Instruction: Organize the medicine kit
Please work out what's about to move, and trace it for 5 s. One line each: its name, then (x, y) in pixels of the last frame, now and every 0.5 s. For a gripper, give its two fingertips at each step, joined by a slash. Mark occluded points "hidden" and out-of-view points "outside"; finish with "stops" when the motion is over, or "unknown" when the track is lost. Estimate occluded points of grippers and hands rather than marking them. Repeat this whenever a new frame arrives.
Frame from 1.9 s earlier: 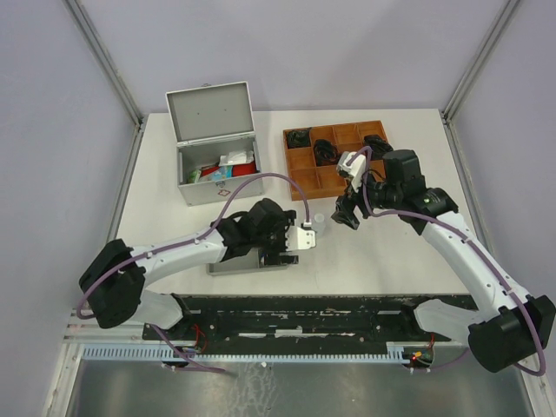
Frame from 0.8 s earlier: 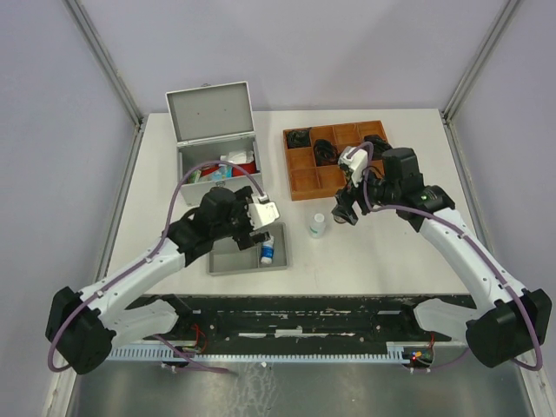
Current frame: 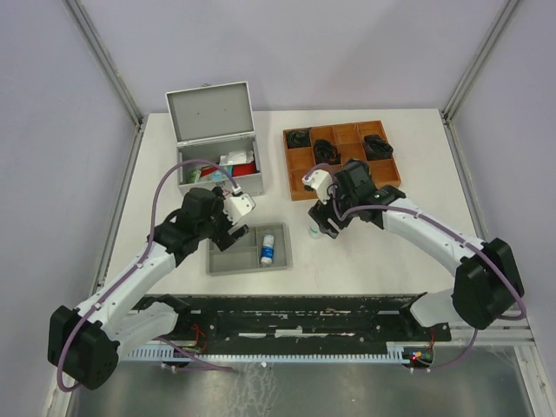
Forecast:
white bottle with green label: (317, 226) (317, 226) (316, 225) (278, 209) (275, 212) hidden hidden hidden hidden (226, 238) (226, 238)
robot's left gripper: (218, 208)/(235, 233) (221, 207)/(238, 232) (230, 202)/(246, 228) (273, 194)/(279, 225) (282, 211)/(284, 224) (253, 213)/(258, 226) (225, 232)/(228, 245) (226, 232)/(229, 245) (227, 233)/(230, 248) (226, 226)/(231, 245) (232, 210)/(239, 236)
robot's right gripper: (321, 229)/(334, 211) (314, 224)/(321, 213) (314, 221)/(319, 214) (285, 207)/(288, 199) (285, 211)/(287, 203) (297, 215)/(305, 196) (326, 203)/(340, 188) (337, 201)/(354, 187) (341, 202)/(358, 188) (341, 209)/(357, 195) (341, 208)/(349, 201)

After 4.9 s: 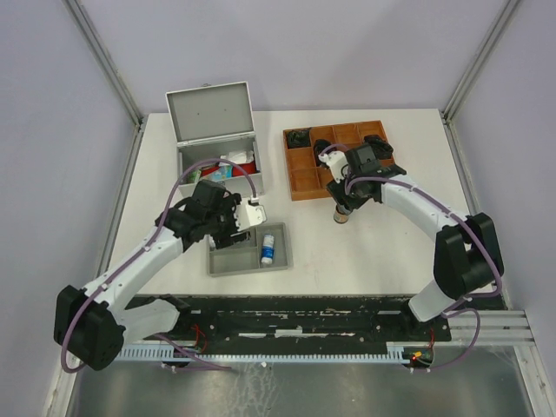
amber bottle with orange cap: (342, 211) (324, 209) (303, 210) (292, 215) (292, 217) (287, 218) (258, 227) (238, 255) (235, 261) stops
robot's left gripper: (230, 214)/(236, 237) (243, 201)/(254, 230) (272, 198)/(279, 226) (288, 212)/(289, 238) (291, 214)/(294, 233) (284, 218)/(287, 231) (247, 224)/(251, 238) (227, 254)/(229, 267) (227, 254)/(229, 268) (226, 252)/(229, 268) (225, 247)/(229, 268)
robot's right gripper: (341, 209)/(352, 200) (336, 208)/(341, 204) (309, 202)/(312, 197) (300, 211)/(302, 206) (301, 212)/(302, 206) (302, 219)/(306, 203) (312, 214)/(318, 197) stops

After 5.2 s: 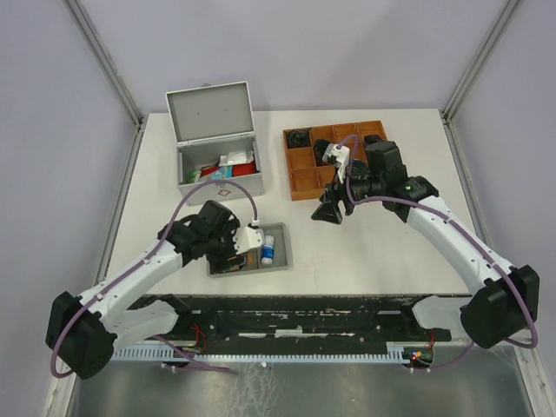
silver first aid case: (215, 144) (215, 144) (215, 144) (215, 144) (215, 144) (222, 152) (230, 160) (237, 167) stops
grey divided tray: (248, 249) (248, 249) (248, 249) (251, 250) (270, 263) (292, 255) (304, 252) (315, 249) stops
white bottle with blue label: (268, 249) (268, 249) (268, 249) (270, 249) (288, 252) (309, 245) (321, 243) (331, 243) (336, 244) stops
white bottle with green label: hidden (227, 244) (227, 244) (229, 244) (248, 269) (270, 261) (281, 257) (292, 254) stops
amber bottle with orange cap: (235, 262) (235, 262) (235, 262) (236, 262) (266, 282) (287, 277) (296, 274) (305, 273) stops
robot's left gripper: (225, 242)/(230, 265) (203, 204)/(224, 224) (170, 172)/(199, 179) (159, 160)/(185, 160) (174, 162)/(188, 160) (188, 174)/(195, 173) (194, 198)/(210, 197) (211, 211)/(225, 213) (198, 204)/(218, 207) (190, 193)/(212, 197) (188, 189)/(212, 193)
robot's right gripper: (312, 216)/(320, 199) (298, 220)/(310, 207) (284, 240)/(297, 231) (283, 243)/(290, 238) (296, 235)/(297, 234) (316, 229)/(318, 229) (334, 219)/(336, 218) (342, 223)/(344, 222) (348, 228)/(349, 228) (349, 232)/(353, 230) (349, 236)/(350, 235)

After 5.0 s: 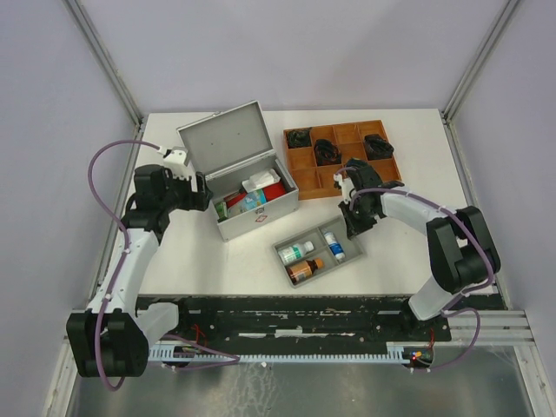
grey divided tray: (319, 251) (316, 245) (314, 234) (310, 219) (281, 195) (256, 184) (248, 183) (247, 185) (247, 187) stops
white bottle with blue label: (334, 247) (332, 239) (331, 228) (327, 214) (300, 193) (275, 181) (267, 179) (265, 181) (263, 183) (263, 186) (263, 188)
white bottle with green label: (296, 253) (293, 248) (290, 237) (285, 222) (256, 196) (233, 183) (226, 182) (225, 185) (223, 188) stops
amber bottle with orange cap: (305, 270) (302, 266) (300, 257) (295, 245) (265, 219) (241, 205) (234, 203) (233, 205) stops
robot's left gripper: (187, 189)/(211, 193) (178, 184)/(205, 186) (167, 183)/(195, 181) (185, 171)/(207, 172) (178, 170)/(203, 170) (175, 170)/(201, 172) (172, 171)/(199, 173) (170, 172)/(198, 174) (169, 171)/(197, 173) (169, 170)/(197, 173) (162, 170)/(191, 172)
robot's right gripper: (349, 236)/(350, 235) (350, 220)/(350, 220) (351, 217)/(351, 217) (347, 203)/(347, 203) (314, 177)/(314, 177) (290, 170)/(290, 170) (281, 168)/(281, 168) (280, 170)/(280, 170) (278, 173)/(279, 173) (274, 174)/(281, 172) (272, 169)/(286, 163)

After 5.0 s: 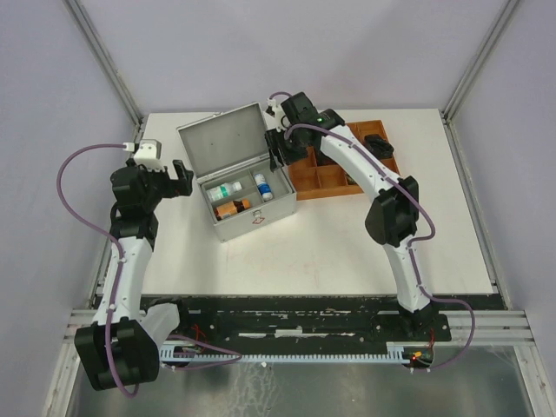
silver first aid case: (239, 171) (239, 171) (239, 171) (249, 180) (253, 196) (252, 195) stops
robot's left gripper: (162, 170)/(191, 172) (170, 153)/(197, 154) (185, 142)/(207, 143) (191, 146)/(213, 160) (197, 163)/(218, 184) (211, 170)/(233, 191) (215, 180)/(236, 198) stops
robot's right gripper: (272, 168)/(286, 163) (292, 170)/(311, 157) (306, 192)/(323, 178) (308, 193)/(324, 178) (308, 196)/(324, 181) (290, 223)/(299, 211) (270, 226)/(280, 216) (256, 226)/(264, 217) (254, 222)/(263, 213) (254, 226)/(260, 218) (250, 220)/(256, 211)

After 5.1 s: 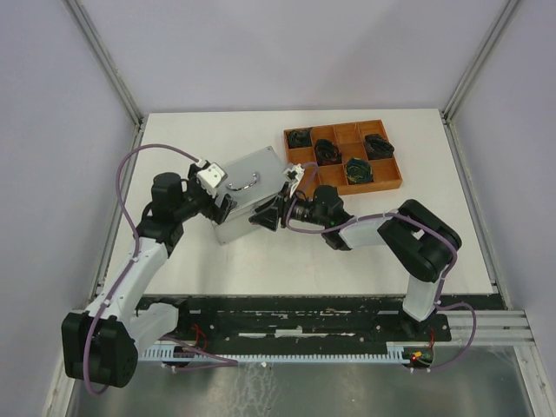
robot's left gripper: (215, 182)/(236, 202) (215, 182)/(236, 203) (215, 182)/(235, 203) (214, 182)/(235, 202) (206, 181)/(229, 199) (199, 182)/(223, 197) (199, 182)/(223, 198) (201, 183)/(224, 199) (182, 156)/(210, 167) (158, 160)/(188, 161) (154, 159)/(185, 158)
robot's right gripper: (250, 219)/(255, 211) (252, 221)/(259, 213) (255, 225)/(263, 214) (268, 215)/(271, 190) (262, 214)/(262, 189) (257, 214)/(258, 187) (256, 212)/(258, 187) (262, 213)/(265, 187) (288, 206)/(298, 176) (352, 173)/(381, 157) (385, 161)/(420, 155)

